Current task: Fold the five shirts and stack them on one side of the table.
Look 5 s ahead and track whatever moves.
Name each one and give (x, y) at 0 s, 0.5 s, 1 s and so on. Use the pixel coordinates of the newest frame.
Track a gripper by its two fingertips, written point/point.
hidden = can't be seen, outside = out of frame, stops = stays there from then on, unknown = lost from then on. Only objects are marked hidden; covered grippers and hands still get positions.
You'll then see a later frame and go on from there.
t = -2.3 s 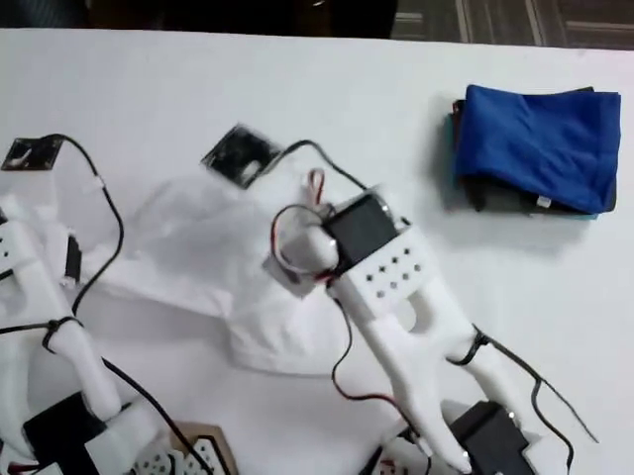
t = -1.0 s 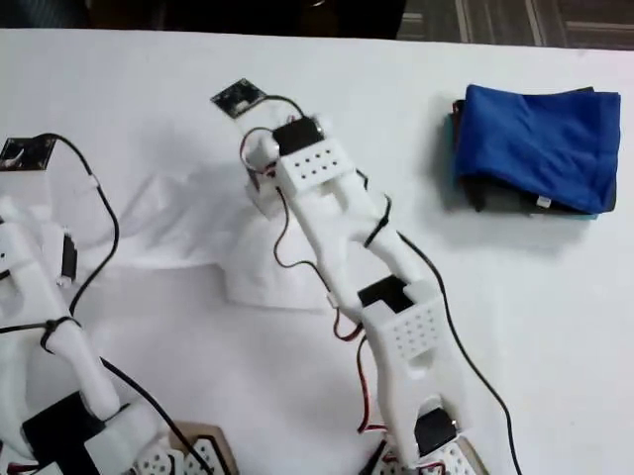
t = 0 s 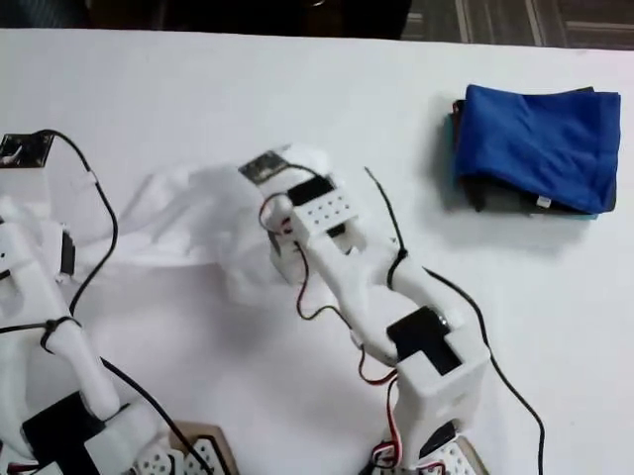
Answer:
white printed T-shirt: (234, 224) (234, 224) (234, 224) (233, 218) (232, 229) (231, 238) (230, 239) (228, 240) (222, 233) (213, 220) (205, 208)
left gripper: (67, 266)/(59, 268) (67, 266)/(59, 268) (67, 266)/(59, 268) (74, 275)/(64, 277) (93, 306)/(64, 304) (110, 331)/(69, 326) (120, 344)/(81, 338) (131, 356)/(92, 350) (116, 333)/(86, 329) (85, 287)/(67, 286) (52, 237)/(43, 239)
right gripper: (295, 272)/(321, 255) (274, 294)/(309, 276) (295, 286)/(306, 279) (329, 256)/(339, 250) (353, 259)/(363, 255) (360, 270)/(369, 265) (360, 270)/(369, 265) (360, 270)/(369, 265) (359, 242)/(369, 237) (358, 196)/(369, 191) (361, 141)/(374, 136)

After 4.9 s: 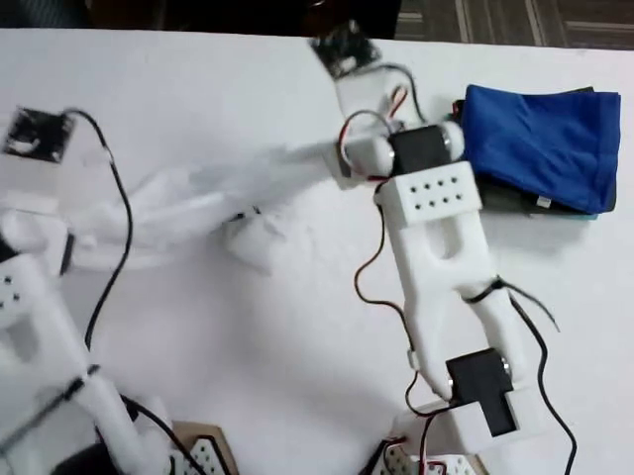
white printed T-shirt: (206, 210) (200, 202) (248, 199) (291, 240) (304, 272) (299, 256) (290, 230) (288, 220) (290, 231) (293, 241) (294, 245)
left gripper: (59, 249)/(52, 251) (22, 188)/(10, 190) (22, 173)/(8, 174) (34, 165)/(15, 158) (44, 179)/(22, 171) (71, 159)/(53, 154) (104, 130)/(91, 128) (132, 132)/(122, 132) (125, 184)/(116, 184) (127, 243)/(119, 241) (138, 267)/(129, 263)
right gripper: (358, 158)/(369, 154) (376, 72)/(396, 63) (462, 83)/(483, 71) (530, 142)/(553, 127) (546, 188)/(575, 174) (494, 163)/(517, 153) (427, 122)/(443, 116) (386, 117)/(397, 113) (391, 176)/(402, 172) (395, 244)/(406, 240) (397, 282)/(408, 278)

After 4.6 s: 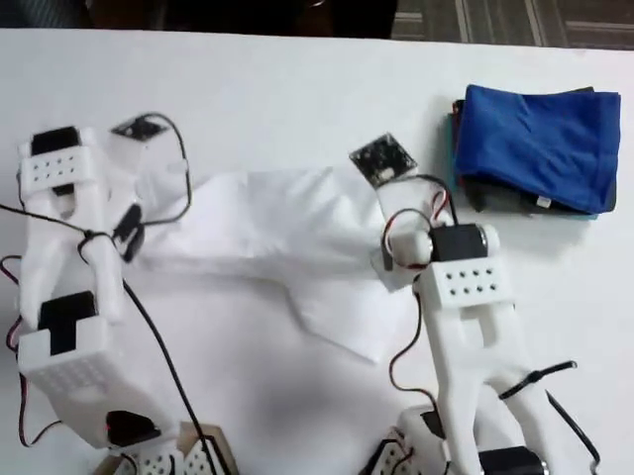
white printed T-shirt: (293, 242) (294, 245) (294, 252) (294, 252) (289, 252) (289, 252) (289, 247) (289, 243) (287, 242) (280, 236) (279, 236)
left gripper: (131, 256)/(122, 254) (140, 269)/(131, 265) (144, 273)/(135, 269) (141, 267)/(131, 263) (134, 224)/(97, 224) (144, 214)/(118, 213) (142, 201)/(125, 201) (151, 195)/(137, 196) (166, 200)/(152, 199) (146, 189)/(136, 189) (139, 195)/(129, 195)
right gripper: (396, 261)/(407, 257) (397, 287)/(408, 283) (399, 316)/(410, 312) (399, 317)/(414, 312) (397, 269)/(428, 260) (361, 233)/(390, 224) (352, 203)/(377, 196) (352, 192)/(369, 188) (348, 189)/(361, 185) (348, 197)/(359, 193) (341, 189)/(352, 185)

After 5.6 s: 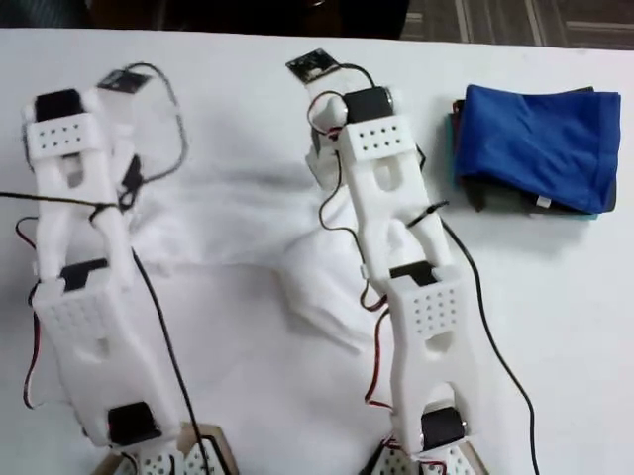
white printed T-shirt: (278, 235) (276, 232) (274, 230) (273, 231) (272, 232) (272, 231) (272, 230) (272, 230) (272, 230) (272, 229) (272, 221)
left gripper: (131, 203)/(120, 202) (129, 203)/(119, 202) (128, 203)/(118, 202) (127, 209)/(117, 207) (127, 215)/(116, 213) (127, 218)/(115, 216) (128, 222)/(115, 220) (125, 229)/(112, 223) (125, 214)/(113, 211) (126, 211)/(114, 209) (142, 224)/(129, 220)
right gripper: (332, 179)/(343, 175) (335, 190)/(350, 185) (339, 201)/(357, 195) (343, 245)/(366, 236) (348, 289)/(374, 277) (339, 318)/(366, 302) (330, 346)/(357, 328) (322, 349)/(350, 330) (316, 354)/(336, 338) (311, 331)/(320, 324) (331, 283)/(340, 277)

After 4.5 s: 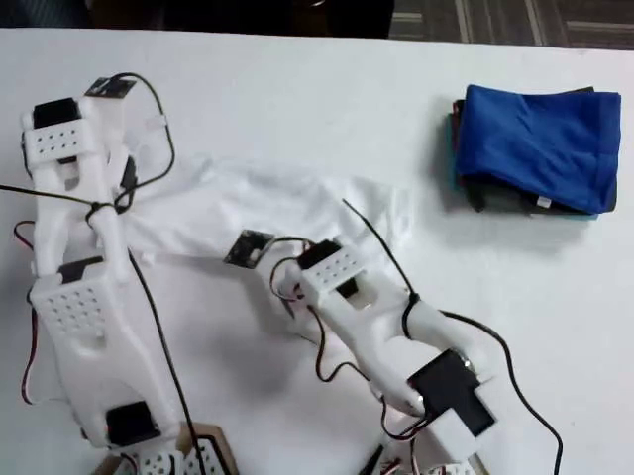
white printed T-shirt: (272, 229) (272, 221) (270, 211) (269, 210) (268, 209) stops
left gripper: (126, 211)/(114, 209) (142, 224)/(129, 220) stops
right gripper: (311, 331)/(320, 324) (331, 283)/(340, 277) (335, 218)/(345, 213) (342, 194)/(352, 189) (341, 187)/(351, 183) (309, 230)/(319, 225) (286, 195)/(296, 189) (293, 182)/(303, 177) (300, 200)/(311, 195) (288, 217)/(303, 210) (291, 198)/(309, 189)

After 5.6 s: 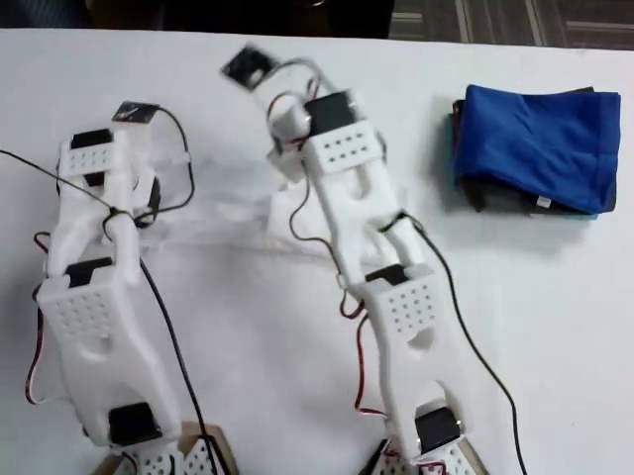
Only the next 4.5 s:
white printed T-shirt: (263, 212) (263, 212) (263, 212) (265, 212) (236, 216) (186, 222) (151, 226) (173, 218) (194, 211) (206, 210)
left gripper: (146, 227)/(132, 222) (133, 200)/(97, 199) (137, 197)/(97, 201) (156, 202)/(125, 202) (130, 212)/(107, 210) (69, 226)/(54, 226) (38, 234)/(28, 234) (125, 215)/(116, 213) (213, 196)/(204, 192) (258, 197)/(249, 193)
right gripper: (294, 175)/(317, 165) (321, 184)/(347, 173) (393, 238)/(421, 230) (434, 264)/(463, 259) (428, 272)/(456, 269) (410, 284)/(434, 281) (395, 294)/(417, 291) stops

